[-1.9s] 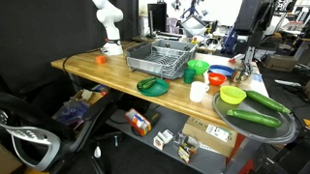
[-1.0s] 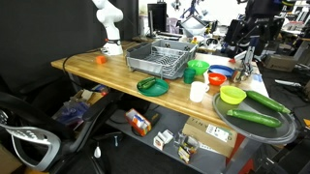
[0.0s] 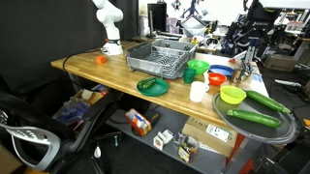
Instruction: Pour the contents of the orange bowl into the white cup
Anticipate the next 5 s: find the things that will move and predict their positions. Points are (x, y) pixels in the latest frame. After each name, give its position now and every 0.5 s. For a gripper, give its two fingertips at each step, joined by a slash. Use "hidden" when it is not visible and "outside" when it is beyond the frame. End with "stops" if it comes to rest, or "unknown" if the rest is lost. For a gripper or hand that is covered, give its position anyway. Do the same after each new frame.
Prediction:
gripper: (256, 56)/(231, 54) (254, 58)/(232, 52) (252, 58)/(230, 52) (250, 62)/(230, 54) (240, 66)/(226, 57) (235, 75)/(221, 67) (235, 80)/(221, 73) (234, 83)/(221, 76) (233, 83)/(221, 75) (235, 87)/(223, 78) (231, 87)/(222, 80)

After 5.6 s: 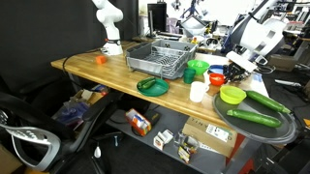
orange bowl: (218, 79) (218, 75) (218, 71) (218, 68) (218, 69) (218, 70) (218, 71) (216, 69) (214, 70) stops
gripper: (225, 83)/(224, 83) (224, 81)/(223, 81) (224, 72)/(223, 72) (228, 69)/(227, 69) (228, 70)/(227, 69) (228, 70)/(227, 69) (229, 70)/(228, 70) (226, 66)/(225, 66) (223, 68)/(221, 68) stops

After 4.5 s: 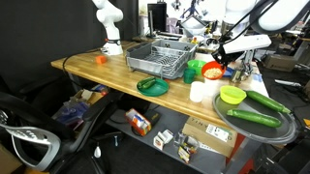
orange bowl: (214, 71) (213, 71) (209, 73) (207, 73) (206, 73) (207, 72) (208, 73) (205, 74) (204, 74) stops
gripper: (223, 68)/(222, 68) (224, 68)/(222, 68) (217, 69)/(216, 70) (216, 68)/(214, 69) (213, 68)/(212, 68) (215, 64)/(214, 65) (218, 66)/(216, 67) (213, 66)/(211, 67) (211, 65)/(210, 67) (210, 66)/(209, 67) (208, 67)/(207, 68)

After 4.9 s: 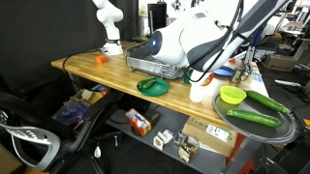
gripper: (209, 67)/(208, 69) (209, 64)/(208, 65) (210, 63)/(209, 65) (210, 61)/(209, 63) (209, 62)/(208, 64) (208, 63)/(207, 65) (206, 64)/(206, 65) stops

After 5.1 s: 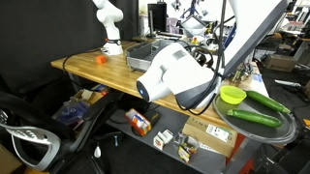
orange bowl: hidden hidden (209, 58) (216, 53) (222, 56) (222, 60) (213, 61) (204, 68) (205, 76) (211, 75) (211, 76)
gripper: (205, 62)/(205, 63) (205, 62)/(205, 63) (208, 52)/(207, 53) (221, 42)/(220, 43) (231, 50)/(230, 51) (235, 60)/(233, 60) (221, 60)/(219, 60) (212, 72)/(211, 72) (214, 80)/(213, 79) (219, 78)/(218, 78) (219, 79)/(218, 79)

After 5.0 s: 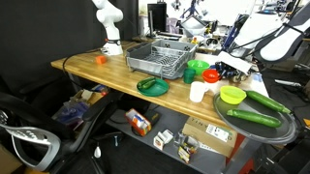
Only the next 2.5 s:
gripper: (219, 79)/(218, 79) (218, 83)/(213, 80) (224, 80)/(213, 73) (227, 76)/(212, 69) (231, 75)/(215, 67) (231, 75)/(215, 67)

